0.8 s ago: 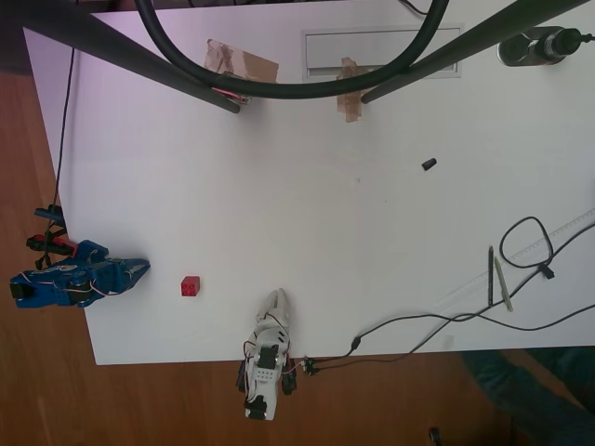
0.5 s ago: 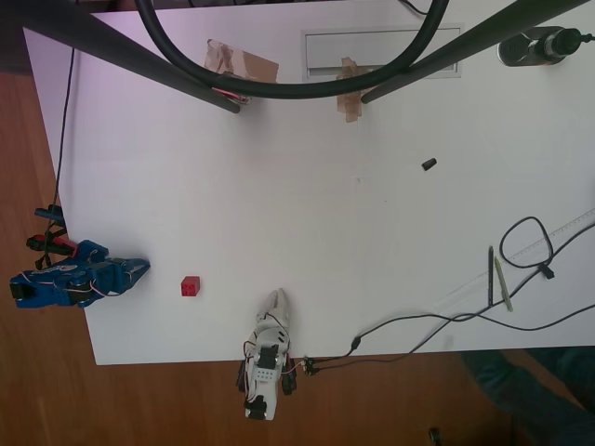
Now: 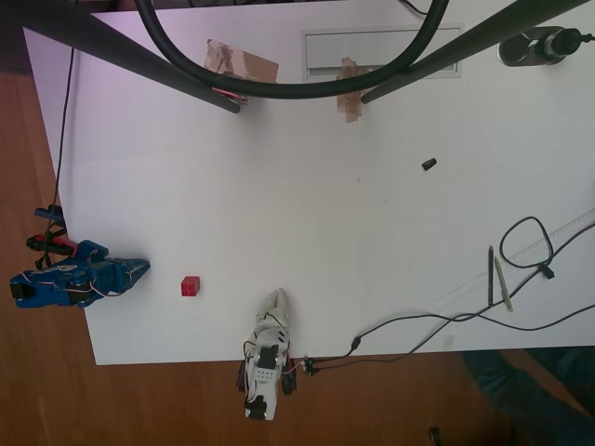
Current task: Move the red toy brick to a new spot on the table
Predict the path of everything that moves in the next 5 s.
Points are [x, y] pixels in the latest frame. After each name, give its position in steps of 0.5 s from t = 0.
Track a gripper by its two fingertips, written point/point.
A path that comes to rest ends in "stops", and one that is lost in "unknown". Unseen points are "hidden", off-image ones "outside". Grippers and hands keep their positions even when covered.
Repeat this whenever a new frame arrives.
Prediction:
red toy brick: [191, 286] [191, 286] [191, 286] [191, 286] [191, 286] [191, 286] [196, 283] [208, 274] [221, 266] [234, 248] [242, 242]
gripper: [151, 264]/[151, 264] [151, 264]/[151, 264] [151, 263]/[151, 263] [154, 264]/[154, 264] [167, 275]/[167, 271] [195, 298]/[199, 279] [194, 298]/[198, 279] [195, 291]/[199, 279] [224, 272]/[227, 261] [238, 252]/[242, 242] [244, 246]/[250, 237]

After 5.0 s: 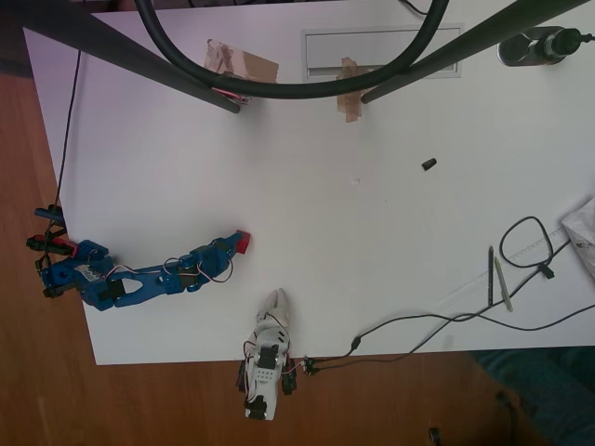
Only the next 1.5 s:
gripper: [244, 246]/[250, 237] [234, 259]/[244, 246] [159, 268]/[159, 268] [151, 268]/[151, 268]

